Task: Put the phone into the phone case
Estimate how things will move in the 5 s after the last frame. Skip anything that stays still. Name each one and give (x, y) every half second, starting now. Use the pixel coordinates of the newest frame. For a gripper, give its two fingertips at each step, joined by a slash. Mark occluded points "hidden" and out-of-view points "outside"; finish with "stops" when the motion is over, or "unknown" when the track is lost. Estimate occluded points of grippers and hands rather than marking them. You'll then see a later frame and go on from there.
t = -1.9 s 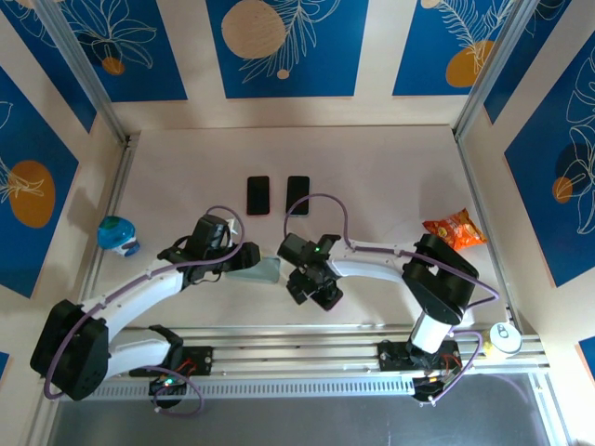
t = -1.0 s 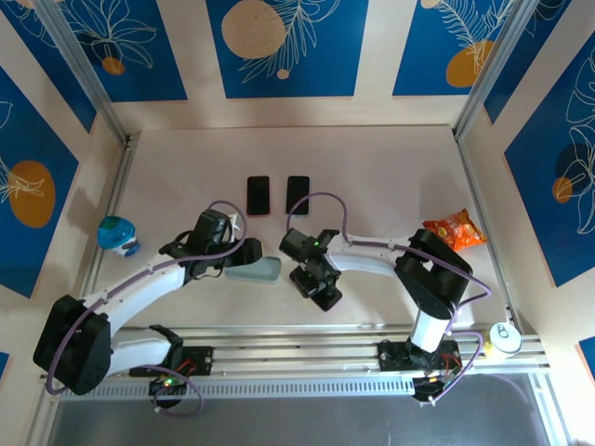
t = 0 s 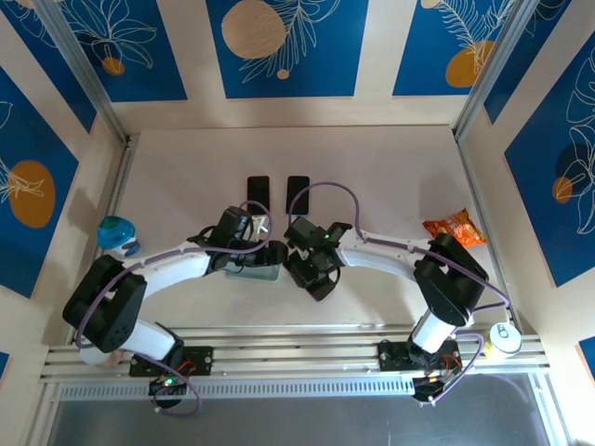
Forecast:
black phone with purple edges: (311, 278) (311, 271) (308, 267) (307, 262) (302, 244) (297, 215) (302, 210) (304, 214) (305, 225) (306, 236) (307, 244)
robot's left gripper: (272, 250)/(289, 248) (284, 250)/(296, 248) (291, 248)/(300, 246) (297, 244)/(298, 244) (291, 225)/(293, 224) (280, 205)/(282, 204) (288, 199)/(289, 198) (287, 199)/(288, 198) (261, 212)/(273, 204) (221, 246)/(238, 236) (221, 260)/(238, 251)
robot's right gripper: (307, 268)/(321, 259) (306, 260)/(321, 252) (303, 256)/(318, 249) (300, 253)/(314, 247) (314, 247)/(335, 246) (319, 220)/(330, 229) (320, 207)/(327, 215) (321, 203)/(322, 206) (328, 206)/(329, 207) (330, 226)/(331, 226) (325, 232)/(326, 233)

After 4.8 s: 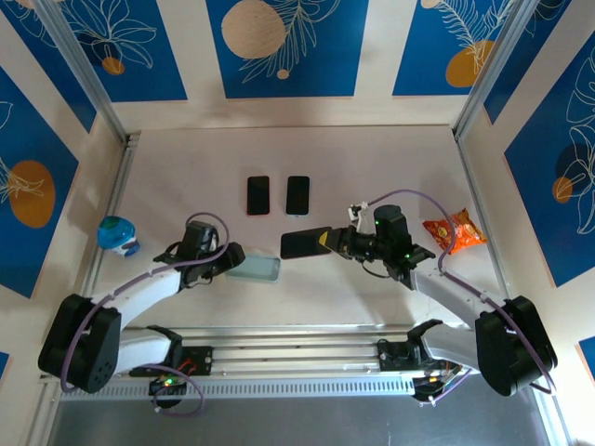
black phone with purple edges: (307, 242) (306, 245) (298, 256) (281, 264) (268, 260) (265, 258) (264, 257) (263, 257) (263, 255) (263, 253) (264, 258)
pale green phone case: (253, 269) (261, 267) (264, 267) (264, 267) (264, 266) (263, 265) (264, 263) stops
robot's left gripper: (220, 256)/(237, 247) (228, 258)/(245, 250) (239, 256)/(255, 248) (223, 246)/(239, 237) (225, 245)/(241, 236) (228, 249)/(244, 240) (232, 252)/(247, 243) stops
robot's right gripper: (326, 231)/(328, 232) (325, 234)/(326, 234) (322, 239)/(323, 240) (298, 253)/(299, 253) (284, 244)/(285, 245) (282, 244)/(283, 245) (281, 245)/(282, 246) (280, 245)/(281, 245) (279, 243)/(280, 244) (277, 241)/(279, 242) (280, 247)/(287, 251)

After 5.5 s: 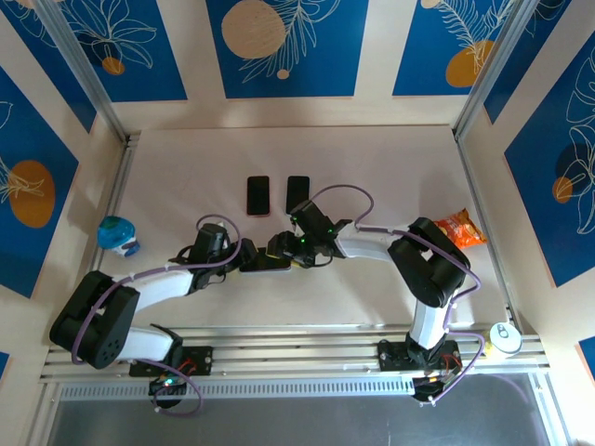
robot's left gripper: (236, 250)/(251, 241) (235, 241)/(251, 234) (242, 244)/(257, 237) (249, 242)/(264, 235) (249, 244)/(264, 237) (247, 245)/(263, 239) (245, 247)/(260, 240) (243, 248)/(258, 242) stops
robot's right gripper: (274, 245)/(292, 252) (282, 247)/(302, 254) (295, 251)/(296, 251) (295, 255)/(295, 255) (288, 256)/(288, 256) (290, 257)/(290, 257) (291, 258)/(291, 258) (291, 261)/(291, 261) stops

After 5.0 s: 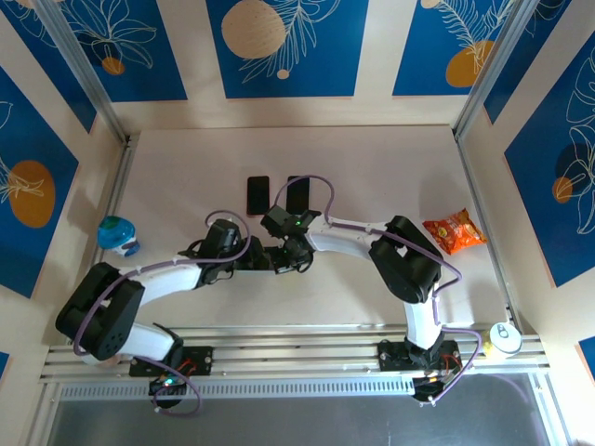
black phone with purple edges: (259, 259) (252, 262) (246, 266) (251, 265) (280, 254) (304, 250) (308, 249) (308, 248) (309, 248) (314, 248) (320, 248)
pale green phone case: (259, 260) (252, 263) (246, 267) (251, 266) (280, 255) (304, 251) (308, 250) (308, 249) (309, 249) (314, 249) (320, 249)
robot's left gripper: (240, 246)/(256, 239) (234, 249)/(251, 241) (224, 253)/(240, 245) (228, 250)/(245, 242) (270, 230)/(287, 224) (309, 226)/(326, 221) (298, 220)/(315, 215) (291, 224)/(308, 219) (291, 236)/(306, 231) (301, 235)/(314, 231) (313, 227)/(326, 223)
robot's right gripper: (288, 264)/(288, 264) (281, 268)/(281, 268) (264, 279)/(264, 279) (269, 276)/(269, 276) (325, 247)/(325, 247) (334, 256)/(334, 256) (332, 258)/(332, 258) (331, 259)/(331, 259) (340, 254)/(340, 254) (343, 251)/(343, 251) (342, 270)/(342, 270)

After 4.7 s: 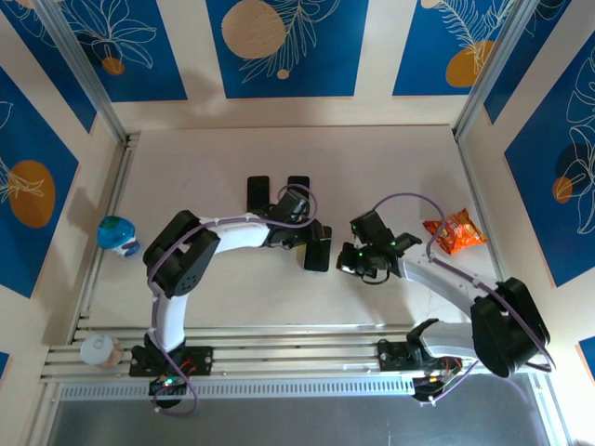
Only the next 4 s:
black phone with purple edges: (318, 248) (322, 248) (323, 246) (324, 224) (328, 207) stops
pale green phone case: (318, 249) (322, 249) (323, 247) (324, 225) (328, 208) stops
robot's left gripper: (308, 231)/(322, 227) (295, 227)/(309, 221) (267, 229)/(280, 223) (260, 231)/(274, 223) (257, 228)/(270, 221) (248, 228)/(264, 220) (188, 206)/(223, 200) (157, 208)/(192, 202) (169, 214)/(201, 213)
robot's right gripper: (347, 258)/(347, 258) (332, 272)/(332, 272) (318, 270)/(318, 270) (318, 244)/(318, 244) (329, 222)/(329, 222) (337, 216)/(337, 216) (363, 192)/(394, 198) (390, 205)/(422, 211) (390, 206)/(421, 212)

